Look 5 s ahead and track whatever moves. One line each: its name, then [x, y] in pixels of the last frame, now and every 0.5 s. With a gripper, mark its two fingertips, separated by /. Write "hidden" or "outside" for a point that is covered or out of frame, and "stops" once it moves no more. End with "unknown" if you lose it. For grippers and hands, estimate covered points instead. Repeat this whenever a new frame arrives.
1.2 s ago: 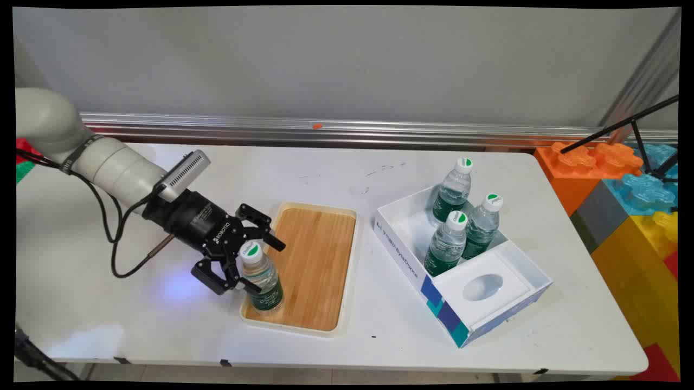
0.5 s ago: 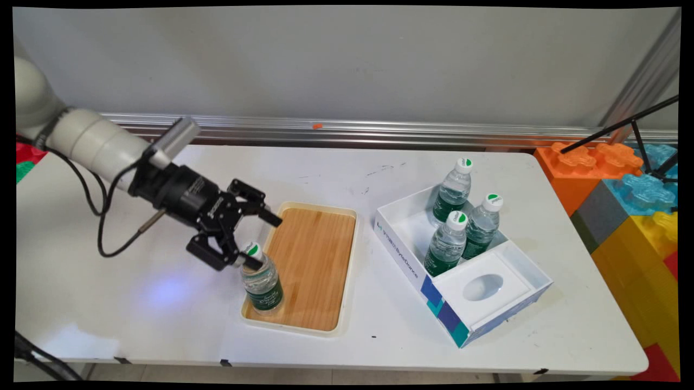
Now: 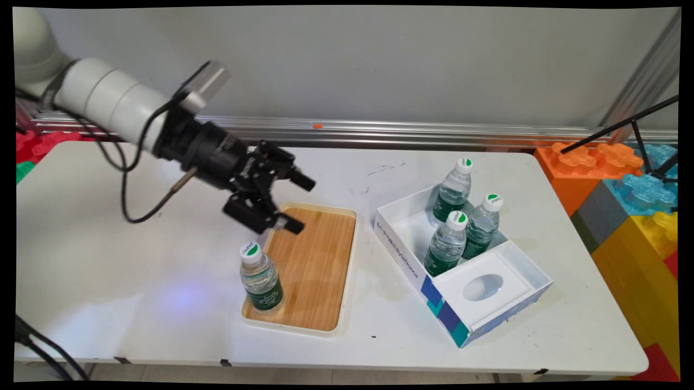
water bottle with green label: [446, 246] [446, 246] [446, 246] [446, 246] [446, 246] [447, 243] [449, 238] [452, 214] [423, 195] [383, 204] [348, 220]
black two-finger gripper: [300, 230]/[312, 186] [350, 223]/[357, 183] [394, 226]/[396, 190] [423, 242]/[423, 207] [442, 250]/[442, 215] [453, 251]/[452, 219] [460, 249]/[459, 222] [465, 223]/[462, 197] [432, 204]/[433, 176] [390, 214]/[393, 186] [352, 231]/[358, 203]

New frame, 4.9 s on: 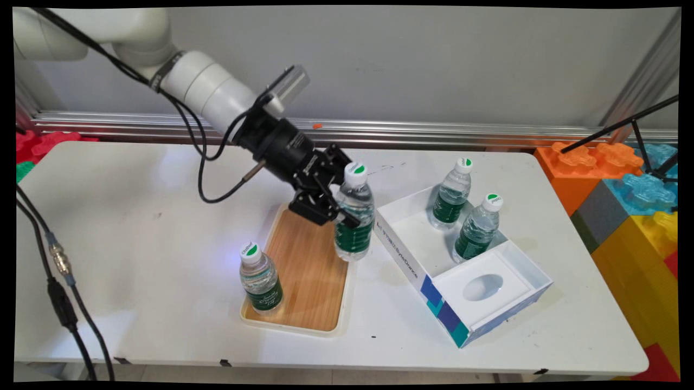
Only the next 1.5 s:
water bottle with green label: [354, 213] [334, 238] [325, 248] [329, 250]
black two-finger gripper: [358, 224]/[363, 196] [337, 248]/[345, 221] [329, 257]/[337, 232] [333, 259]/[340, 233]

